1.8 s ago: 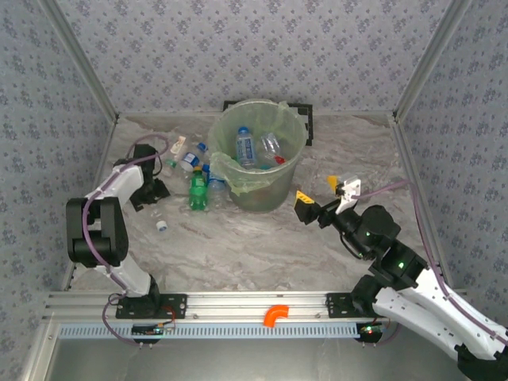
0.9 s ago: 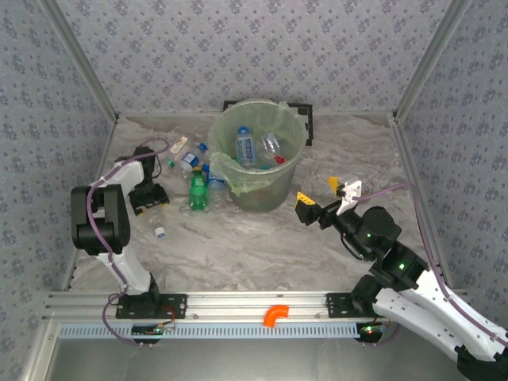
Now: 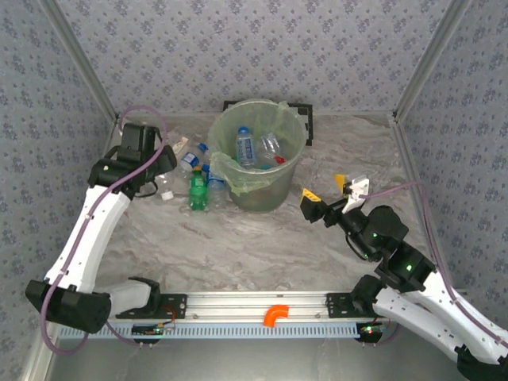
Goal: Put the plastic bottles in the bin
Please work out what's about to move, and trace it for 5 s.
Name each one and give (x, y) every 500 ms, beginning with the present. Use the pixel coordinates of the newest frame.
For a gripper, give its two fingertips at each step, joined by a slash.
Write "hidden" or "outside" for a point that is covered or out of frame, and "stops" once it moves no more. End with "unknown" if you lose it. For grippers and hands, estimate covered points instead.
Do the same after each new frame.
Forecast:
clear bottle with white cap: (161, 171) (214, 132) (256, 125) (277, 134) (277, 137) (268, 154) stops
robot's left gripper: (146, 164)/(165, 157) (187, 108)/(209, 107) (250, 108)/(269, 111) (268, 129)/(286, 133) (273, 131)/(290, 135) (269, 131)/(296, 136) (267, 131)/(294, 136) (249, 114)/(276, 117) (258, 130)/(282, 139) (254, 137)/(276, 149) (265, 120)/(288, 130)
robot's right gripper: (304, 189)/(333, 178) (307, 188)/(337, 178) (312, 189)/(343, 179) (314, 190)/(344, 180) (314, 190)/(344, 181) (314, 190)/(344, 181) (312, 190)/(342, 181) stops

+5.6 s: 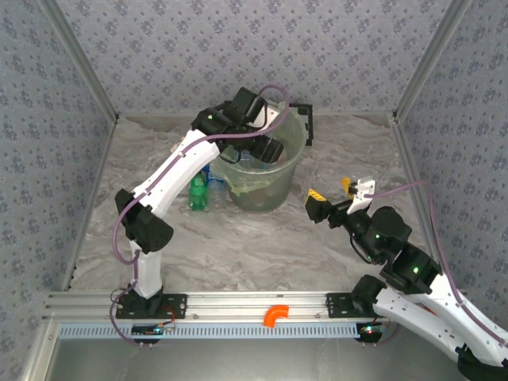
green bottle with yellow cap: (198, 190) (198, 190) (198, 190) (198, 190) (198, 190) (196, 190) (194, 189) (189, 168) (209, 147) (245, 124) (269, 117)
robot's left gripper: (254, 140)/(275, 152) (247, 141)/(271, 153) (194, 131)/(226, 134) (162, 173)/(190, 166) (182, 190)/(201, 183) (184, 197)/(203, 191) (187, 197)/(200, 192) (181, 182)/(195, 176) (191, 147)/(206, 142) (242, 135)/(256, 127) (267, 127)/(278, 116)
robot's right gripper: (309, 190)/(340, 181) (309, 190)/(339, 181) (302, 189)/(332, 179) (297, 190)/(327, 180) (296, 197)/(324, 184) (298, 197)/(326, 184) (300, 197)/(327, 183) (302, 196)/(330, 183) (303, 194)/(331, 182) (307, 191)/(335, 178) (312, 191)/(340, 179)

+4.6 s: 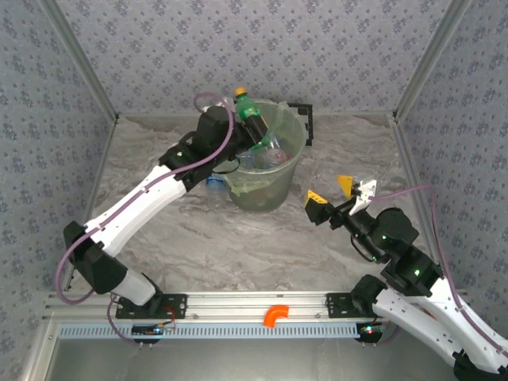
green bottle with yellow cap: (252, 119) (273, 116) (275, 144) stops
robot's left gripper: (248, 133)/(261, 124) (270, 128)/(280, 117) (272, 130)/(291, 109) (262, 125)/(284, 106) (213, 120)/(240, 106) (157, 138)/(182, 122) (156, 153)/(182, 145) (161, 144)/(186, 143) (160, 147)/(184, 147) (160, 149)/(180, 148) (160, 151)/(174, 150)
robot's right gripper: (308, 191)/(336, 179) (312, 192)/(341, 180) (313, 192)/(342, 181) (311, 192)/(340, 181) (296, 191)/(325, 179) (280, 191)/(307, 174) (280, 198)/(306, 178) (281, 198)/(306, 180) (284, 194)/(309, 178) (286, 191)/(312, 176) (287, 190)/(312, 176)

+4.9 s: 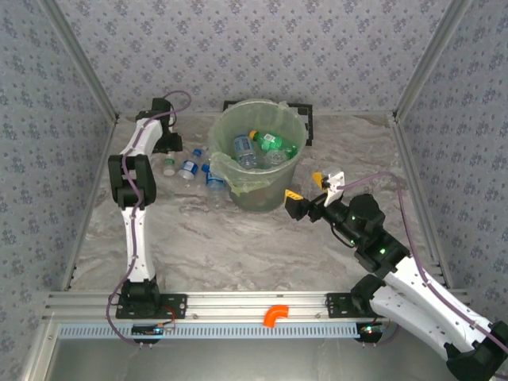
clear bottle with green neck band: (170, 154) (165, 141) (183, 113) (216, 123) (249, 132) (254, 132) (250, 129) stops
robot's left gripper: (161, 152)/(175, 151) (156, 139)/(170, 135) (172, 105)/(190, 106) (221, 92)/(238, 103) (245, 102)/(258, 117) (242, 96)/(264, 121) (235, 96)/(261, 117) (226, 94)/(241, 102) (243, 111)/(255, 118) (243, 111)/(260, 121) (199, 105)/(235, 114)
robot's right gripper: (287, 190)/(312, 176) (290, 190)/(315, 175) (295, 189)/(320, 174) (299, 192)/(324, 178) (299, 193)/(324, 179) (301, 194)/(327, 180) (297, 194)/(323, 180) (292, 194)/(318, 180) (292, 194)/(318, 180) (293, 194)/(318, 180) (285, 197)/(310, 182)

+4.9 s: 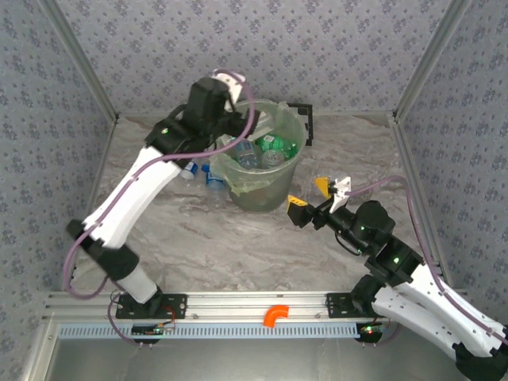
blue-label bottle with white cap: (216, 185) (216, 185) (216, 185) (216, 185) (216, 185) (213, 184) (206, 174) (197, 160) (196, 146) (225, 139) (239, 140)
robot's left gripper: (215, 99)/(249, 111) (158, 144)/(193, 144) (162, 182)/(186, 173) (189, 187)/(207, 177) (199, 189)/(216, 179) (204, 190)/(219, 180) (201, 183)/(214, 175) (184, 171)/(198, 162) (187, 150)/(200, 138) (224, 143)/(237, 130) (226, 142)/(243, 123)
robot's right gripper: (288, 196)/(314, 181) (273, 201)/(297, 184) (269, 204)/(295, 185) (275, 202)/(302, 184) (275, 202)/(301, 185) (274, 202)/(301, 184) (274, 201)/(301, 184) (274, 201)/(301, 184) (275, 200)/(302, 182) (282, 198)/(309, 181) (282, 199)/(309, 181)

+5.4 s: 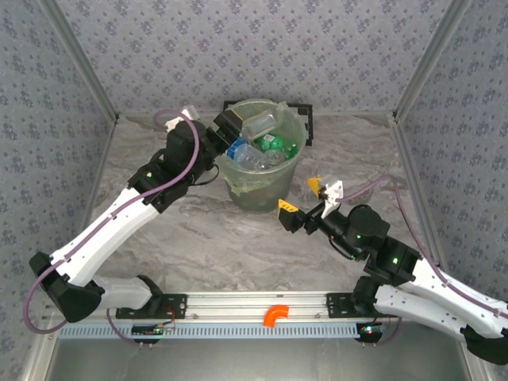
blue-label bottle with white cap: (245, 154) (245, 155) (244, 156) (236, 154) (231, 153) stops
robot's left gripper: (216, 138)/(234, 118) (232, 124)/(251, 111) (251, 140)/(270, 128) (233, 139)/(251, 125) (234, 140)/(253, 126) (212, 135)/(238, 121) (158, 159)/(183, 141) (157, 180)/(178, 165) (166, 180)/(185, 168) (173, 171)/(192, 164) (179, 175)/(193, 170)
robot's right gripper: (280, 200)/(307, 182) (277, 201)/(304, 183) (281, 199)/(309, 182) (282, 199)/(309, 182) (280, 200)/(307, 182) (280, 200)/(307, 183) (288, 196)/(317, 181) (303, 190)/(332, 183) (301, 195)/(326, 188) stops

